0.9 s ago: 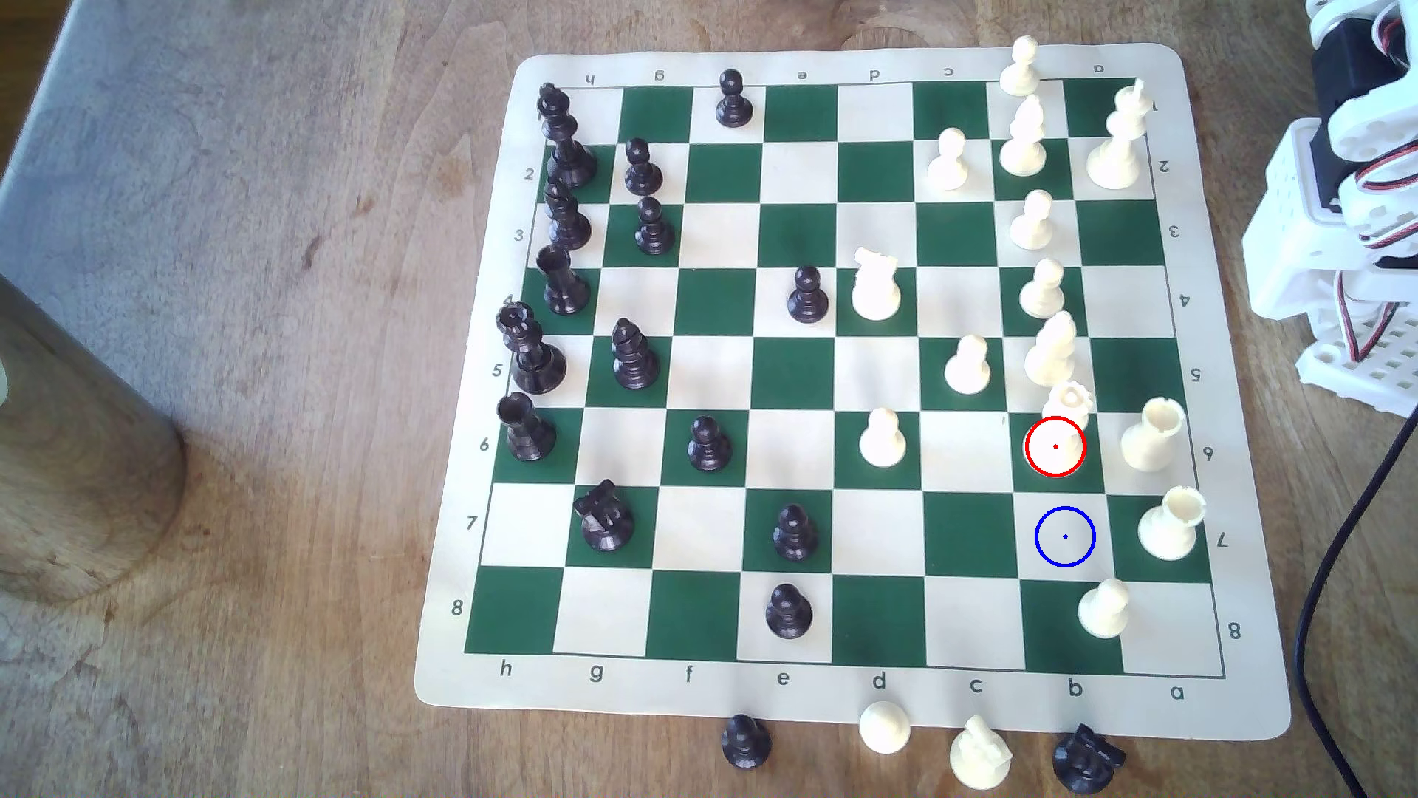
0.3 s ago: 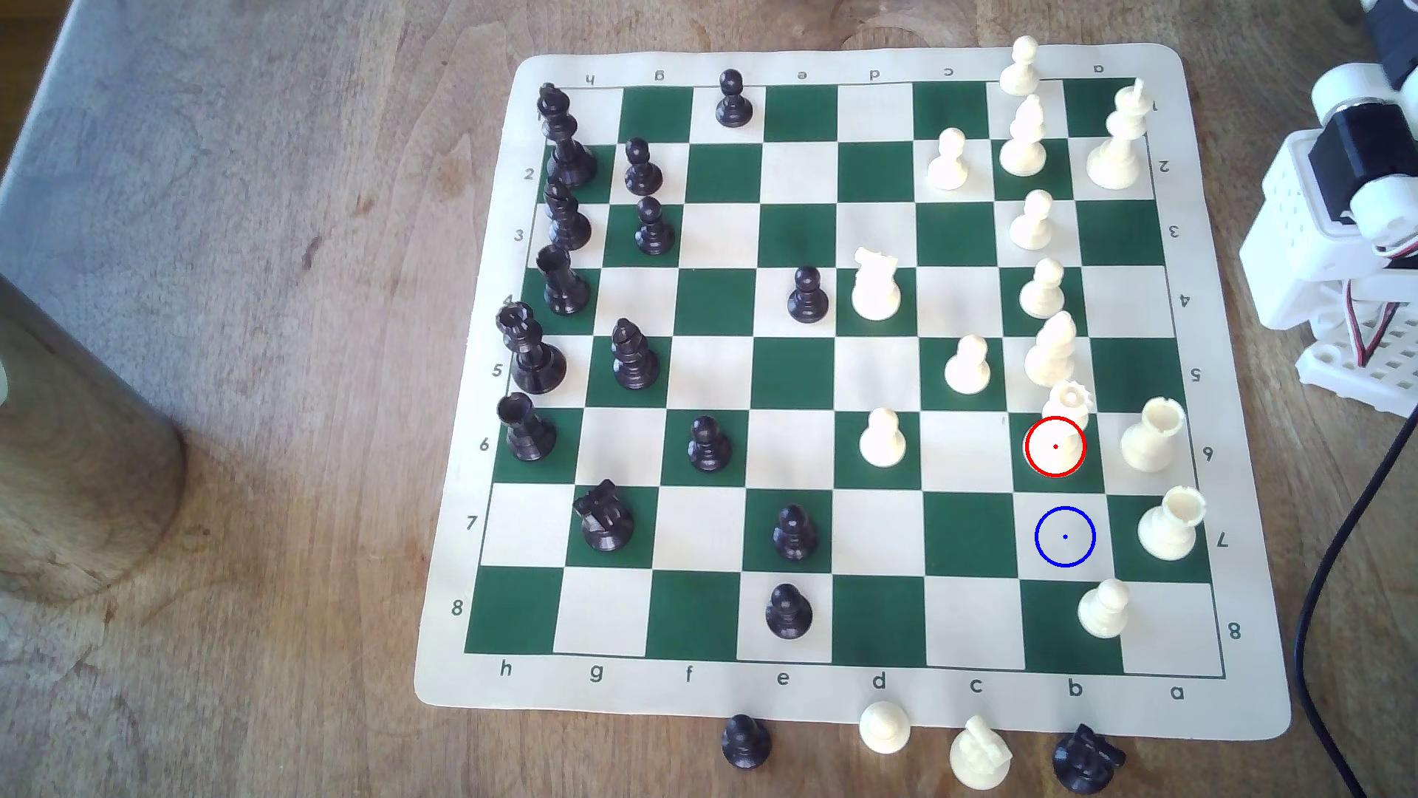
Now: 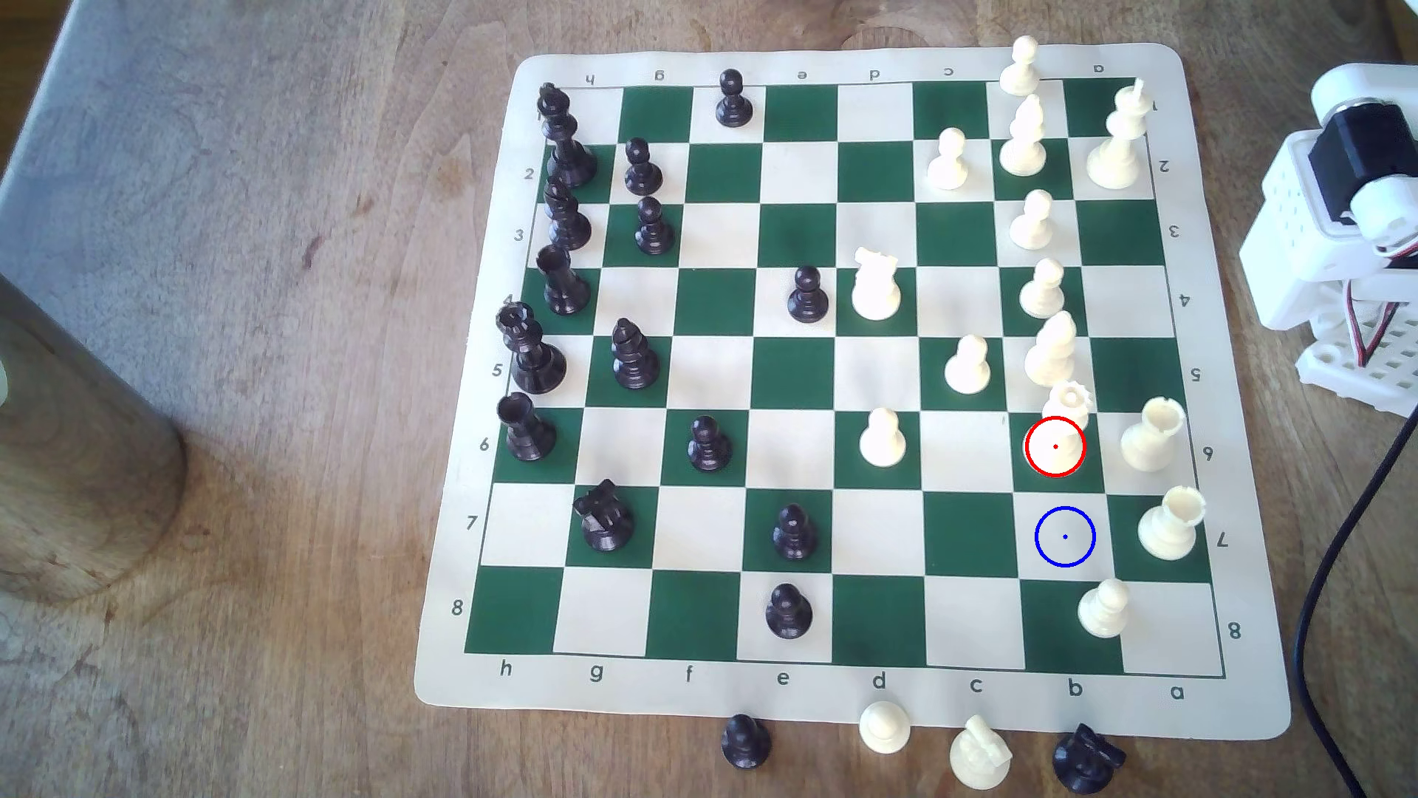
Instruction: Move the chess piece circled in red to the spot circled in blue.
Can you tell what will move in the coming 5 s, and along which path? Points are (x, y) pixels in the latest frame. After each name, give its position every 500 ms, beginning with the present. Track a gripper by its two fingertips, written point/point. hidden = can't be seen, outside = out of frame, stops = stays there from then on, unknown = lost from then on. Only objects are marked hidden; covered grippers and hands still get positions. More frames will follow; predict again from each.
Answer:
white queen chess piece: (1059, 432) (1059, 432) (1059, 432) (1059, 432) (1059, 432) (1059, 432) (1059, 432) (1059, 432) (1061, 432) (1059, 455) (1055, 484)
gripper: outside (1109, 7)/(1109, 7) (1132, 185)/(1132, 185) (1112, 308)/(1112, 310) (1105, 357)/(1105, 407) (1080, 372)/(1080, 406) (1065, 382)/(1063, 417) (1060, 396)/(1060, 426) (1063, 400)/(1063, 420) (1062, 352)/(1062, 372) (1066, 443)/(1070, 465)

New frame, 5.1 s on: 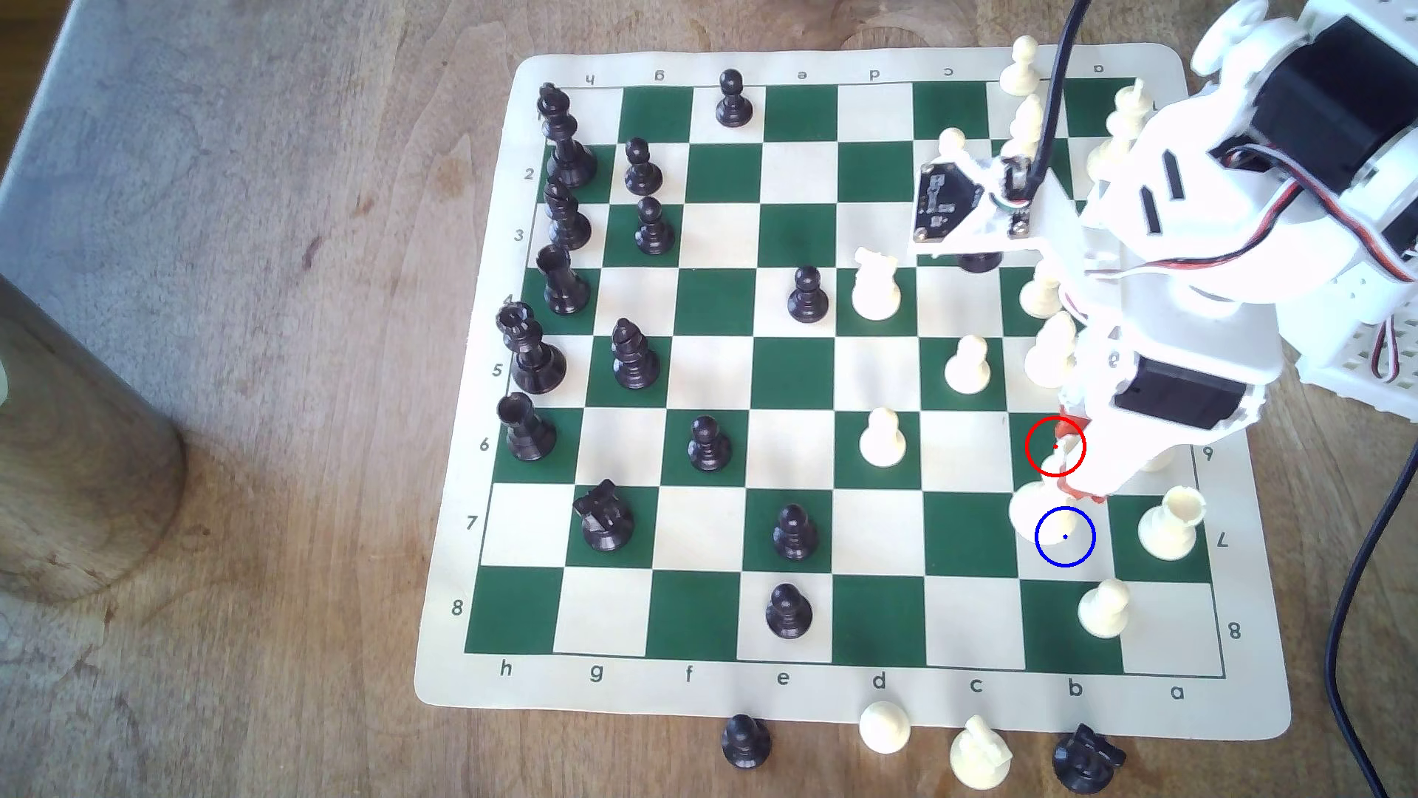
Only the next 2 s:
white queen chess piece: (1055, 490) (1063, 501) (1071, 512) stops
gripper: (1059, 451)/(1063, 473) (1063, 486)/(1068, 508) stops

